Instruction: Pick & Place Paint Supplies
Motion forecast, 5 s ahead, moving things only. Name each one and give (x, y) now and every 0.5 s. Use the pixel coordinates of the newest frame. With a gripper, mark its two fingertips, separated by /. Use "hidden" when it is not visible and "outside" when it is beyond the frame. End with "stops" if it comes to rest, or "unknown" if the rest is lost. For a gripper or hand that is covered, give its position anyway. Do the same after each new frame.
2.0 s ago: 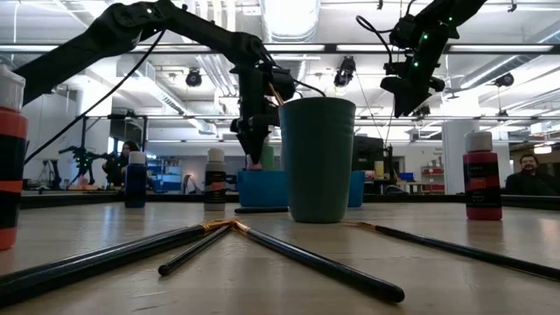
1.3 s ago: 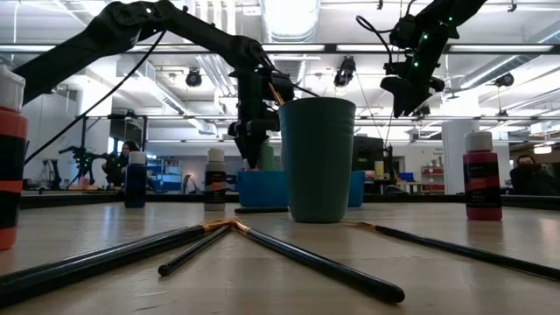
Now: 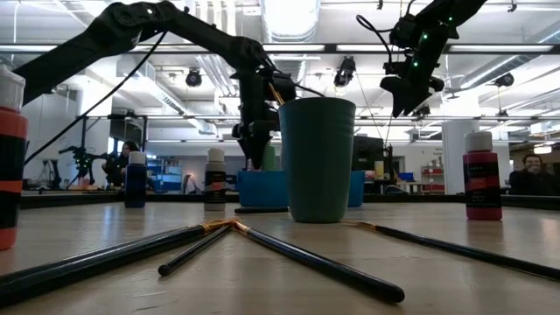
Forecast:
robot's left gripper: (252, 168)/(255, 169) (247, 167)/(252, 170) (246, 138)/(251, 138) (230, 114)/(235, 113) (217, 111)/(222, 111) (203, 110)/(206, 111) stops
robot's right gripper: (393, 118)/(403, 116) (393, 118)/(403, 116) (393, 118)/(404, 116) (389, 118)/(395, 116) (415, 102)/(422, 105) (445, 89)/(445, 99) (495, 102)/(484, 116) (482, 132)/(474, 138) (482, 150)/(473, 152) (482, 153)/(475, 154) (482, 156)/(475, 157)

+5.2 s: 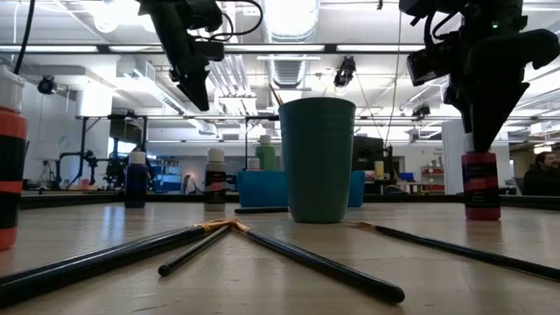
red paint bottle: (480, 178) (470, 164) (409, 131) hidden hidden hidden hidden hidden hidden hidden hidden
robot's right gripper: (480, 156)/(475, 157) (477, 152)/(473, 153) (406, 109)/(405, 112) (344, 94)/(344, 96) (318, 124)/(317, 125) (312, 149)/(311, 150) (312, 161)/(312, 162) (313, 170)/(312, 169) (313, 170)/(312, 170) (309, 163)/(307, 162) (308, 130)/(307, 129)

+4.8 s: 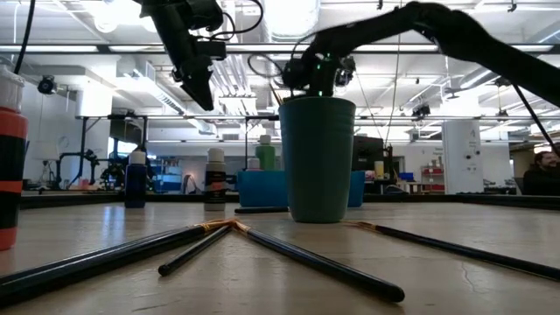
robot's left gripper: (208, 108)/(211, 109) (190, 112)/(193, 112) (164, 109)/(165, 108) (142, 110)/(142, 109) (132, 130)/(135, 131) (129, 140)/(136, 142) (135, 149)/(142, 151) (131, 158)/(138, 160) (135, 159)/(141, 161) stops
robot's right gripper: (308, 151)/(307, 150) (315, 82)/(313, 84) (369, 57)/(367, 64) (415, 65)/(412, 76) (398, 75)/(393, 84) (392, 76)/(389, 84) stops

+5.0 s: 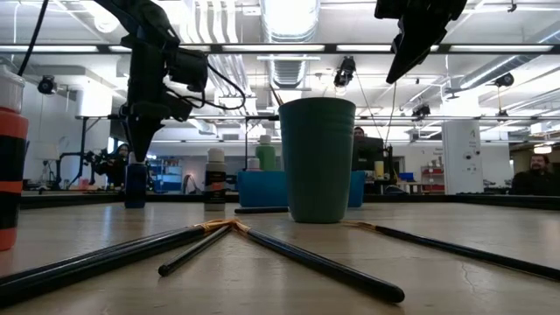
dark blue paint bottle: (136, 180) (136, 180) (136, 180) (136, 180) (148, 170) (169, 148) (177, 138) stops
robot's left gripper: (140, 159)/(142, 161) (134, 163)/(136, 165) (137, 163)/(139, 165) (138, 163)/(140, 164) (144, 158)/(145, 159) (172, 129)/(174, 129) (174, 124)/(176, 124) stops

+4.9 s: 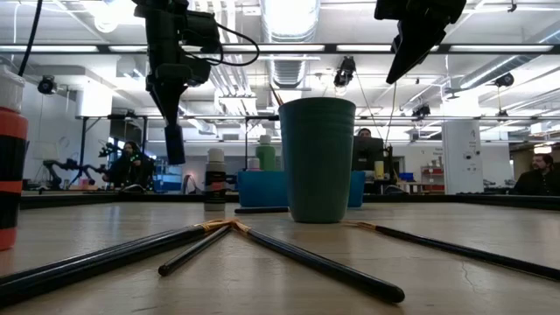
dark blue paint bottle: (174, 139) (173, 139) (203, 140) (239, 138) (249, 138) (252, 143) (253, 151) (252, 165) (252, 179) stops
robot's left gripper: (172, 125)/(173, 124) (171, 125)/(173, 125) (200, 129)/(202, 128) (239, 122)/(241, 122) (243, 122)/(245, 121) (251, 114)/(252, 113) (250, 140)/(250, 139) (246, 156)/(247, 156) (248, 163)/(249, 163) (249, 167)/(250, 167) (251, 167)/(252, 167)
robot's right gripper: (390, 80)/(388, 84) (391, 79)/(388, 85) (391, 80)/(389, 86) (421, 94)/(419, 95) (414, 109)/(412, 110) (401, 118)/(401, 119) stops

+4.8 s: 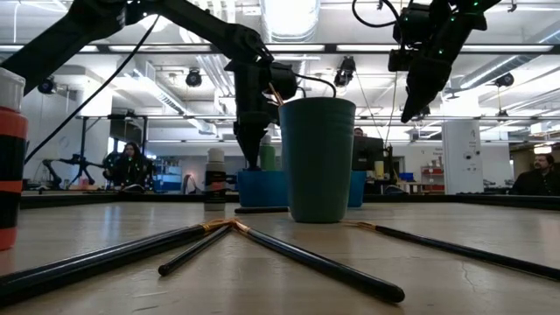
robot's left gripper: (251, 167)/(252, 167) (250, 166)/(251, 167) (252, 159)/(254, 161) (248, 139)/(249, 140) (237, 123)/(240, 123) (232, 107)/(235, 102) (201, 107)/(211, 101) (196, 127)/(213, 123) (201, 143)/(218, 141) (207, 153)/(222, 151) (210, 157)/(225, 155)

